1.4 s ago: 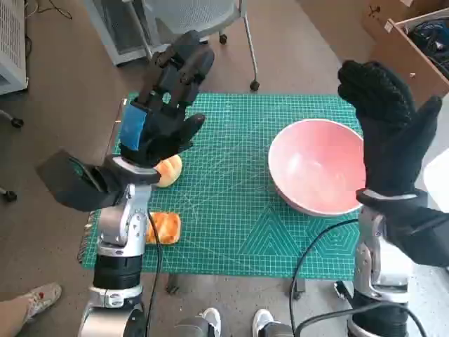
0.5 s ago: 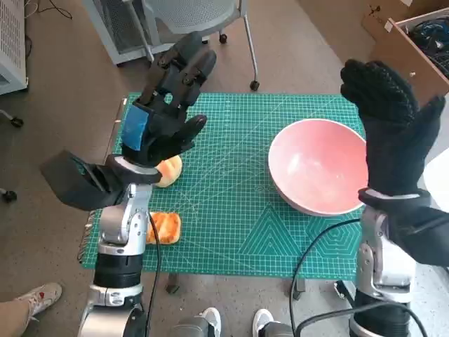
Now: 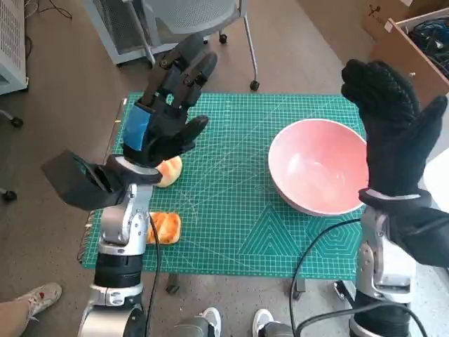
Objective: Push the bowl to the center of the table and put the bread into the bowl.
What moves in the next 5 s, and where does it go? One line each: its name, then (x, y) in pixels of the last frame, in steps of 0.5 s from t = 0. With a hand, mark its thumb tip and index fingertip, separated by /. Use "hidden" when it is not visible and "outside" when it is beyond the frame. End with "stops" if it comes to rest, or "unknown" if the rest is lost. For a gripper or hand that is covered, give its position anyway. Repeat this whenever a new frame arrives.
pink bowl: (321, 168) (321, 168) (321, 168) (321, 168) (321, 168) (289, 158) (266, 154) (254, 153) (250, 153) stops
hand on the left: (206, 119)/(214, 55) (206, 120)/(214, 55) (206, 121)/(214, 55) (207, 121)/(214, 55) (203, 123)/(209, 56) (194, 123)/(199, 59) (185, 124)/(190, 64) (176, 127)/(180, 69) (169, 127)/(171, 69) (159, 133)/(161, 69) (135, 164)/(130, 82)
hand on the right: (443, 100)/(377, 65) (445, 111)/(401, 82) (447, 122)/(425, 99) (448, 133)/(448, 116) (448, 136)/(412, 119) (398, 122)/(365, 112) (365, 109)/(332, 102) (344, 100)/(311, 95) (357, 88)/(321, 80) (401, 84)/(356, 61) (427, 95)/(370, 60)

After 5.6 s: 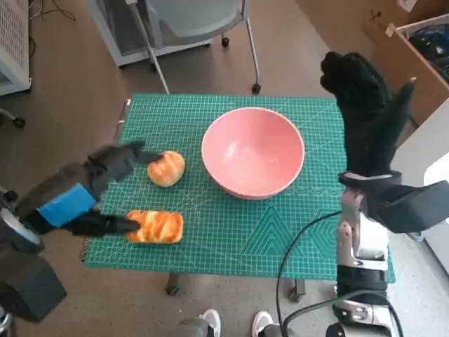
long ridged bread loaf: (150, 227) (150, 227) (150, 227) (150, 227) (146, 245) stops
hand on the left: (138, 226)/(161, 156) (142, 251)/(173, 187) (145, 262)/(176, 204) (142, 256)/(173, 211) (144, 241)/(165, 223) (147, 203)/(167, 186) (157, 168)/(175, 154) (154, 185)/(174, 173) (125, 246)/(174, 195) (131, 268)/(178, 207) (141, 267)/(183, 207)
hand on the right: (410, 86)/(354, 55) (404, 81)/(349, 53) (403, 75)/(348, 48) (404, 74)/(349, 47) (411, 75)/(354, 45) (412, 79)/(355, 48) (410, 84)/(354, 53) (418, 95)/(361, 60) (420, 95)/(363, 61) (409, 95)/(355, 64) (403, 94)/(349, 65)

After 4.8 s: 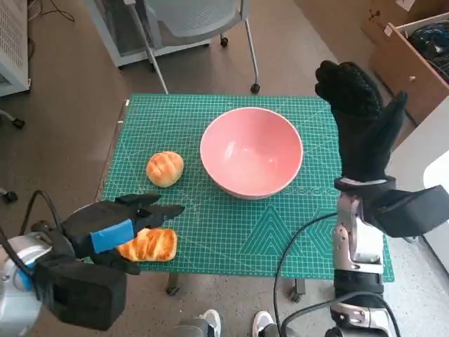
long ridged bread loaf: (146, 245) (146, 245) (146, 245) (145, 247) (142, 249) (143, 232) (146, 215) (166, 187) (200, 166) (232, 155) (256, 165)
hand on the left: (138, 270)/(182, 209) (146, 263)/(184, 204) (153, 266)/(187, 218) (153, 266)/(182, 236) (150, 267)/(176, 245) (150, 253)/(175, 226) (152, 237)/(177, 210) (172, 210)/(199, 182) (206, 190)/(234, 162) (234, 178)/(265, 152) (245, 172)/(283, 130)
hand on the right: (403, 95)/(349, 65) (404, 94)/(349, 65) (412, 93)/(355, 64) (410, 93)/(354, 65) (410, 93)/(354, 65) (408, 94)/(351, 65) (406, 98)/(350, 69) (402, 99)/(347, 71) (398, 99)/(344, 72) (406, 104)/(350, 74) (415, 107)/(358, 76)

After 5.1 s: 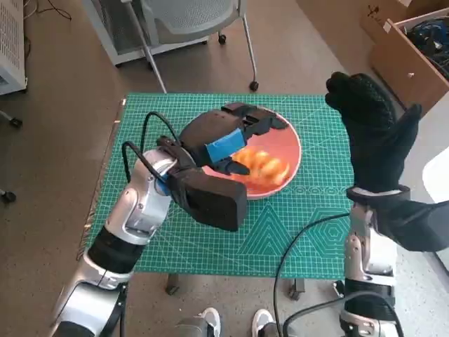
long ridged bread loaf: (260, 166) (255, 152) (250, 167) stops
round bread bun: hidden hidden (164, 169) (164, 169) (164, 169) (164, 169) (164, 169) (164, 166) (171, 145) (193, 123) (222, 133)
hand on the left: (248, 171)/(286, 126) (241, 167)/(274, 107) (199, 151)/(221, 82) (173, 157)/(188, 87) (171, 169)/(185, 105) (169, 181)/(185, 127) (170, 185)/(181, 145) (169, 180)/(180, 148) (174, 160)/(189, 133) (194, 146)/(215, 108) (212, 152)/(237, 103)
hand on the right: (417, 107)/(360, 77) (415, 108)/(359, 77) (411, 109)/(356, 78) (406, 111)/(352, 81) (403, 111)/(350, 82) (403, 111)/(350, 81) (408, 111)/(353, 80) (408, 114)/(353, 84) stops

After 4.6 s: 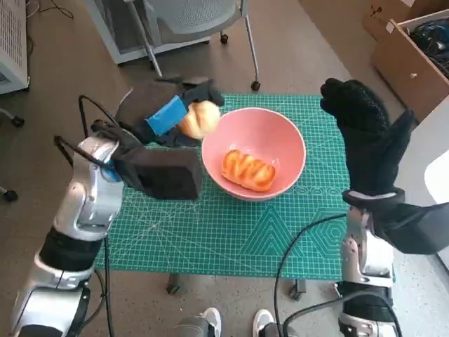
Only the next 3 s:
round bread bun: (199, 119) (228, 136) (257, 154) (273, 165) (269, 173) stops
hand on the left: (199, 143)/(221, 103) (216, 155)/(240, 103) (233, 166)/(260, 104) (244, 161)/(265, 84) (229, 138)/(236, 57) (207, 131)/(217, 56) (204, 132)/(211, 54)
hand on the right: (410, 113)/(354, 83) (412, 114)/(356, 83) (414, 115)/(358, 84) (416, 115)/(359, 84) (421, 113)/(360, 81) (429, 110)/(364, 76) (436, 107)/(369, 71)

